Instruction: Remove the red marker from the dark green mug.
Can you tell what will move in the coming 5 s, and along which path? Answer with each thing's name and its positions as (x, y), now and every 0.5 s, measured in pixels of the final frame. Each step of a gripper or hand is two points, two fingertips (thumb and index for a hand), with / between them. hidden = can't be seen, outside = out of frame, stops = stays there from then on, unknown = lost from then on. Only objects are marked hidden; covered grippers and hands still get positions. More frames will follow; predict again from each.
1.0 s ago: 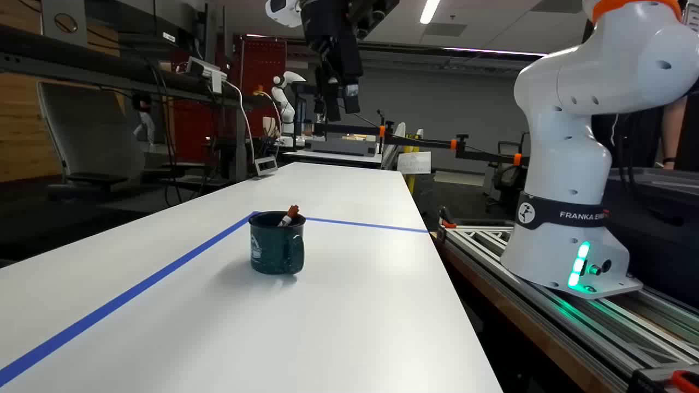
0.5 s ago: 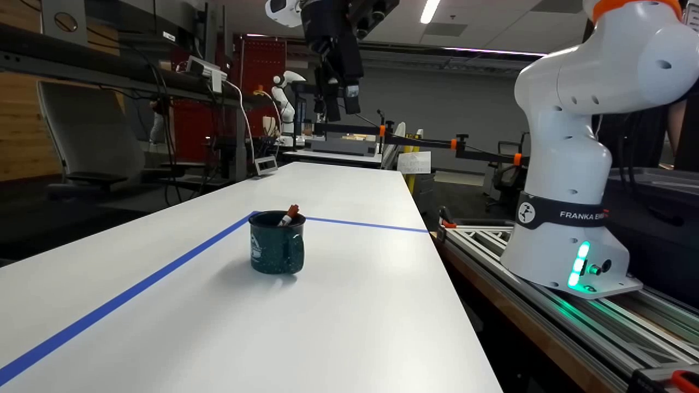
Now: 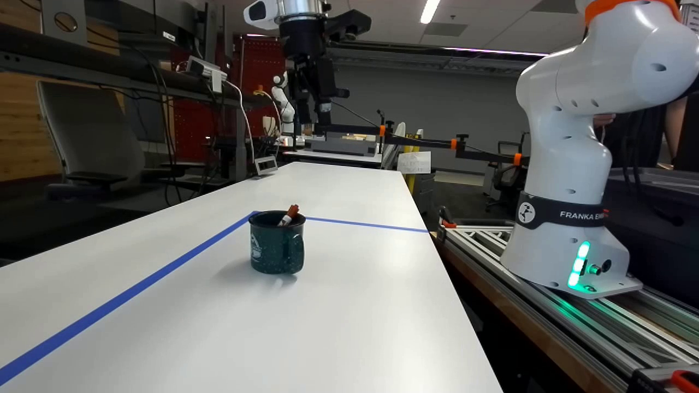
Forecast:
human hand: (604, 109)/(615, 114) (606, 114)/(621, 119) (609, 118)/(627, 125) (609, 121)/(626, 129) outside outside outside outside outside outside outside
gripper: (306, 124)/(325, 127) (279, 150)/(302, 157) (272, 178)/(298, 185) (276, 183)/(300, 192) (277, 188)/(303, 195) (267, 196)/(295, 204) (269, 208)/(289, 214) (279, 215)/(287, 218) (280, 219)/(291, 224) (278, 223)/(289, 228) (280, 227)/(285, 229)

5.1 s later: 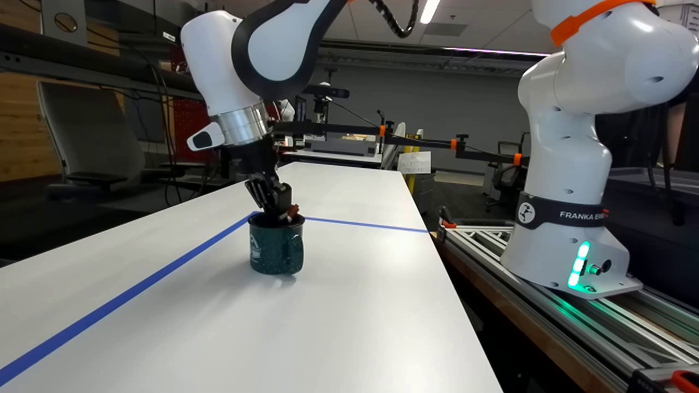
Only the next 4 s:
red marker: (276, 228) (286, 216) (295, 203) (303, 192) (296, 213) (289, 232) (290, 234) stops
gripper: (280, 226)/(285, 229) (278, 206)/(283, 208) (299, 187)/(302, 189) (306, 189)/(308, 192) (295, 214)/(296, 218) (291, 230)/(292, 234) (296, 233)/(300, 241) (303, 192)/(311, 203) (296, 181)/(299, 191)

